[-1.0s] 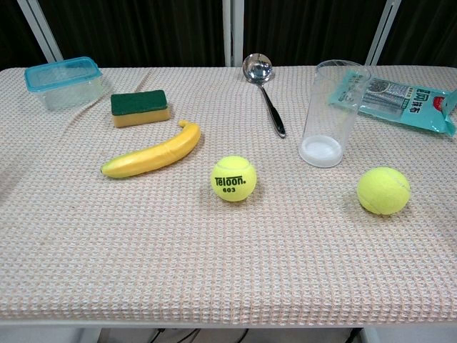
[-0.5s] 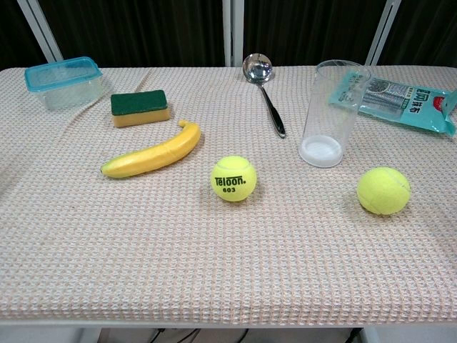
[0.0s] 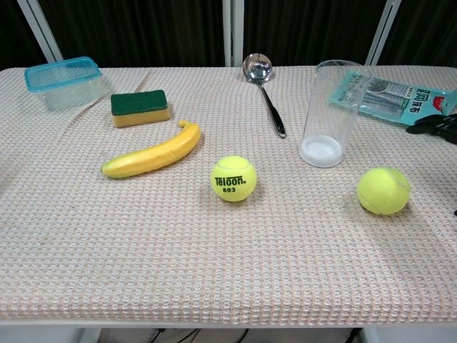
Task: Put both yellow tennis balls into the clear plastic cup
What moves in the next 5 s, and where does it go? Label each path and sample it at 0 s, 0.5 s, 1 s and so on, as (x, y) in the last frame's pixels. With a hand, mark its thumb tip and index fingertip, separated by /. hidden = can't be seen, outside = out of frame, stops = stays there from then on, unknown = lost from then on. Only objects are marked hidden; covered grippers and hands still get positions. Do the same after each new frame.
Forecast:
yellow tennis ball: (383, 191) (382, 190) (405, 109) (393, 21) (363, 39) (326, 139) stops
yellow tennis ball: (233, 179) (233, 179) (233, 179) (233, 179) (233, 179) (233, 179) (233, 179) (233, 179) (234, 172) (239, 49) (318, 25)
five-fingered robot hand: (455, 213)/(408, 130) (398, 214)/(365, 168) (402, 140)/(381, 86) (383, 56)/(371, 0) (359, 69)/(343, 16) (355, 74)/(376, 12) (291, 121)/(228, 22) (266, 178)/(208, 106) (250, 193)/(208, 148) (251, 81)/(217, 25) (324, 54)/(306, 3)

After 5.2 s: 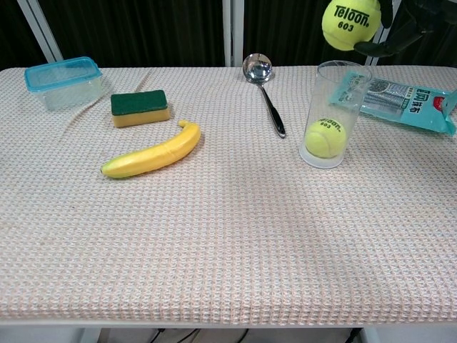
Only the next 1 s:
yellow tennis ball: (351, 21) (341, 64) (336, 98)
five-fingered robot hand: (356, 47)/(344, 0) (359, 65)/(371, 14) outside

